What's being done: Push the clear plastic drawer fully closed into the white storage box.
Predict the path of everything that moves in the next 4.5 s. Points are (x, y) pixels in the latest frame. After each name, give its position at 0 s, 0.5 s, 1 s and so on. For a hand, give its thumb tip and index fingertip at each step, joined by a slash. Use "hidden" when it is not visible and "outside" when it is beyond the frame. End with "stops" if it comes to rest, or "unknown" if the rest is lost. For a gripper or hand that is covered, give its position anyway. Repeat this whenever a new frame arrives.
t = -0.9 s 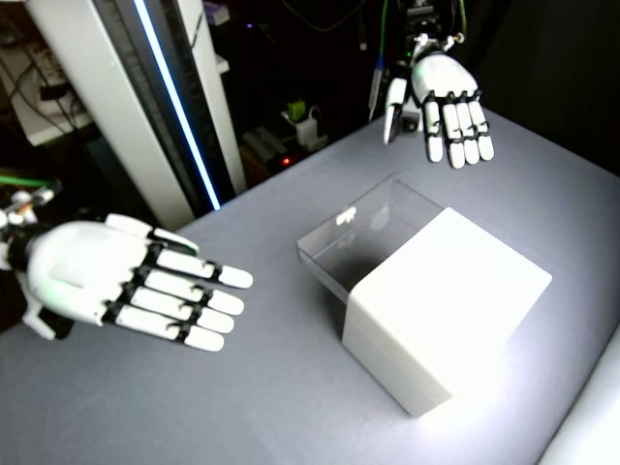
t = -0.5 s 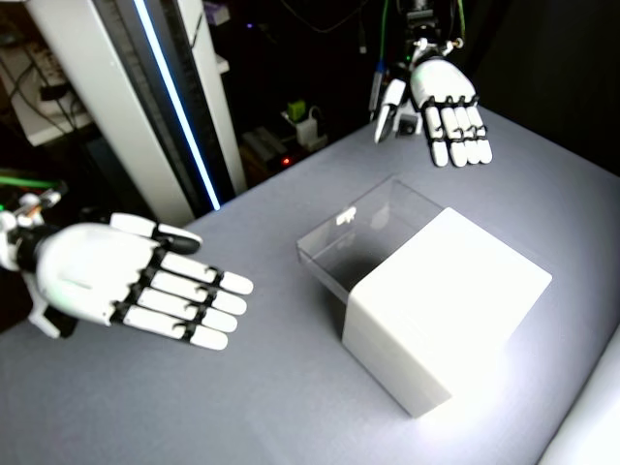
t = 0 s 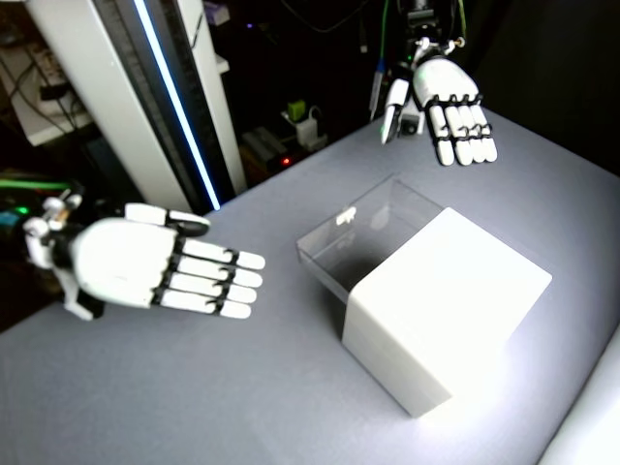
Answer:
clear plastic drawer: (387, 256) (387, 256) (387, 256) (390, 256) (403, 267) (421, 281) (438, 296) stops
left robot hand: (208, 224)/(263, 263) (248, 209)/(307, 227) (274, 197)/(336, 205) (283, 192)/(351, 197) (293, 197)/(364, 203) (305, 205)/(378, 213) (317, 213)/(393, 223) (294, 203)/(375, 215) (240, 204)/(315, 224) (210, 232)/(260, 271)
right robot hand: (384, 142)/(448, 164) (397, 143)/(461, 157) (417, 144)/(470, 153) (423, 144)/(471, 152) (423, 144)/(471, 152) (423, 144)/(472, 152) (423, 143)/(474, 151) (425, 143)/(475, 149) (425, 139)/(475, 143) (424, 136)/(480, 138)

